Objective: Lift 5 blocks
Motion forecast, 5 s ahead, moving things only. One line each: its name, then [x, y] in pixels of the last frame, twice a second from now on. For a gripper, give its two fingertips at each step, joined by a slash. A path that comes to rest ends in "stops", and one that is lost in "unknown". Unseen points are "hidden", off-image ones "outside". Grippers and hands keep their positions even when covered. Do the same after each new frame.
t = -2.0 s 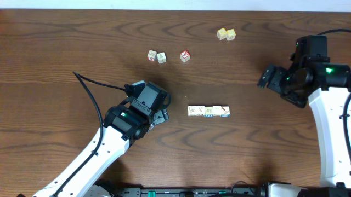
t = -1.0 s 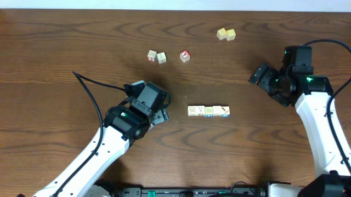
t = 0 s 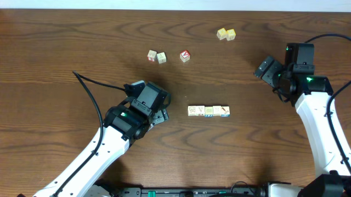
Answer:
robot's left gripper: [138, 116]/[159, 108] [138, 116]/[159, 108] [138, 116]/[159, 108] [137, 115]/[162, 105] [159, 102]/[168, 100] [170, 102]/[171, 101] [171, 104]/[172, 104] [180, 107]/[180, 107] [182, 111]/[183, 111] stops
robot's right gripper: [260, 67]/[283, 84] [261, 96]/[269, 101] [252, 106]/[252, 106] [240, 105]/[240, 105] [237, 106]/[237, 106] [238, 107]/[238, 107] [236, 110]/[236, 110] [236, 109]/[236, 109] [233, 110]/[233, 110] stops

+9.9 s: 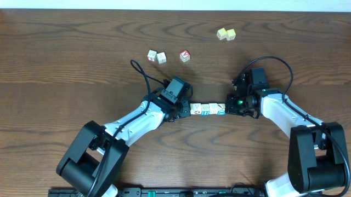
robot's left gripper: [183, 109]/[184, 109] [183, 109]/[184, 109] [183, 110]/[184, 109] [183, 109]/[184, 109] [183, 110]/[184, 109] [183, 108]/[184, 108] [183, 108]/[184, 108] [183, 106]/[184, 106] [183, 105]/[184, 105] [183, 104]/[184, 104] [184, 102]/[184, 102]

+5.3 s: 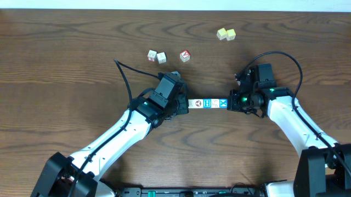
wooden block with blue X: [223, 103] [223, 102] [223, 101] [224, 99] [224, 99] stops
robot's right gripper: [226, 103]/[226, 103] [225, 102]/[225, 102] [224, 101]/[224, 101] [226, 98]/[226, 98] [226, 98]/[226, 98] [226, 98]/[226, 98] [227, 95]/[227, 95] stops

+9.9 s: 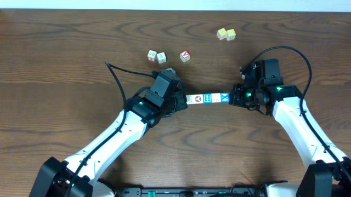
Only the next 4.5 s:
wooden block with green marking: [189, 100] [190, 100] [190, 100] [190, 100] [190, 101] [190, 103] [190, 104] stops
wooden block with blue H: [207, 99] [207, 99] [207, 99] [207, 99] [207, 99] [207, 100] [206, 101] [206, 103] [205, 105] [203, 105]
pale wooden picture block: [216, 98] [216, 99] [216, 99] [216, 99] [216, 98] [216, 98] [215, 99] [214, 102] [213, 103] [211, 104]
wooden block with blue X: [225, 97] [225, 98] [225, 98] [225, 98] [225, 97] [224, 96] [223, 97] [223, 100] [221, 102] [219, 104]
robot's left gripper: [183, 98]/[184, 98] [183, 98]/[184, 98] [183, 98]/[184, 98] [183, 98]/[184, 98] [184, 101]/[184, 101] [184, 102]/[185, 102] [184, 103]/[185, 103] [183, 105]/[184, 105] [183, 106]/[184, 105] [181, 104]/[182, 103]
robot's right gripper: [227, 96]/[227, 96] [227, 97]/[227, 97] [227, 97]/[227, 97] [227, 97]/[227, 97] [228, 97]/[228, 97] [228, 94]/[228, 94] [227, 96]/[227, 96] [226, 100]/[226, 100] [225, 102]/[225, 102] [224, 104]/[224, 104]

